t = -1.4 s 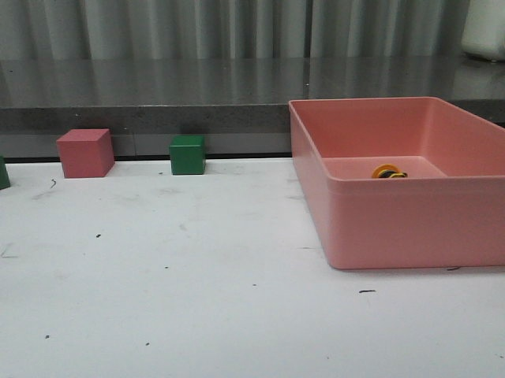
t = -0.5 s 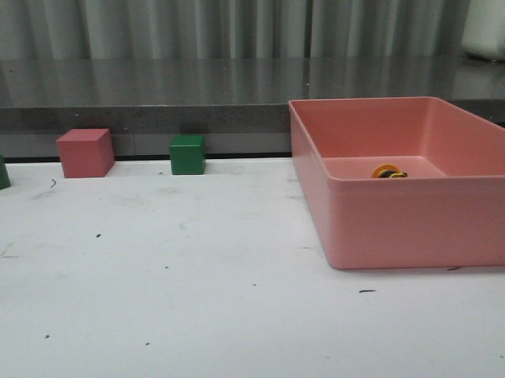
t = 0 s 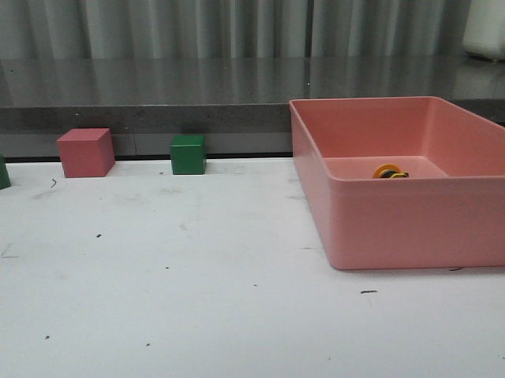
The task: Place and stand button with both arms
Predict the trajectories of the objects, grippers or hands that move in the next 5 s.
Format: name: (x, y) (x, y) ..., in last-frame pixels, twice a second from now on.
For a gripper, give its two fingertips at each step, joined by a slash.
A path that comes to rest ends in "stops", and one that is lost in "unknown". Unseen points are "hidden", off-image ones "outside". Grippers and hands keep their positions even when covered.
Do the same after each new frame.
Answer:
yellow-capped black push button: (397, 183) (397, 183) (397, 183) (397, 183) (397, 183) (397, 183) (397, 183) (397, 183) (400, 182) (389, 151) (314, 108)
robot's right gripper: outside outside outside outside outside outside (438, 111)/(494, 111) (388, 168)/(435, 167) (388, 198)/(417, 197) (387, 170)/(410, 170) (302, 99)/(328, 99)

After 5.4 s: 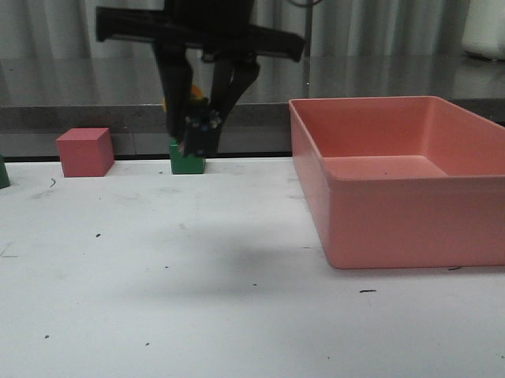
yellow-capped black push button: (194, 120) (163, 228) (143, 245) (145, 246) (137, 250) stops
robot's left gripper: outside outside outside outside outside outside outside outside outside outside outside/(46, 102)
robot's right gripper: (174, 138)/(207, 138) (143, 238)/(175, 239) (125, 254)/(156, 258) (134, 242)/(185, 240) (180, 35)/(233, 31) outside outside stops

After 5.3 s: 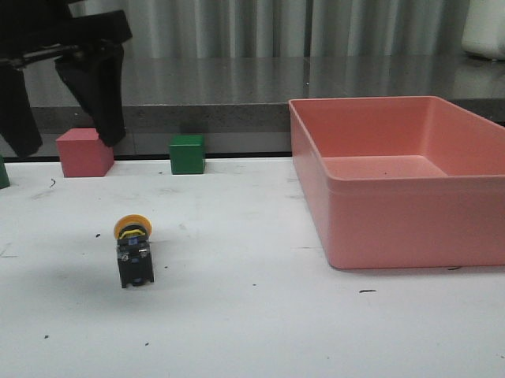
yellow-capped black push button: (134, 251) (134, 251) (134, 251) (132, 252) (118, 240) (67, 168) (1, 120) hidden hidden (9, 144) (16, 185)
robot's left gripper: (38, 154)/(102, 146) (77, 197)/(137, 190) (96, 233)/(153, 228) (102, 262)/(157, 256) (116, 261)/(147, 258) (76, 162)/(106, 164) outside/(17, 92) outside outside outside/(23, 126) (14, 184)/(44, 189)

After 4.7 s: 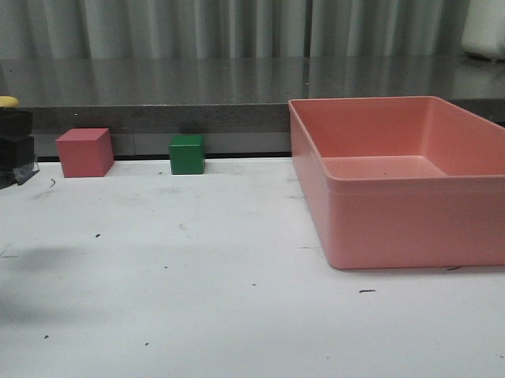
yellow-capped black push button: (9, 144) (20, 210) (16, 224) (11, 237) stops
robot's left gripper: (2, 133)/(32, 136) (17, 202)/(46, 207) (19, 217)/(47, 223) (9, 230)/(39, 236) outside/(41, 254) outside/(9, 208) outside outside stops

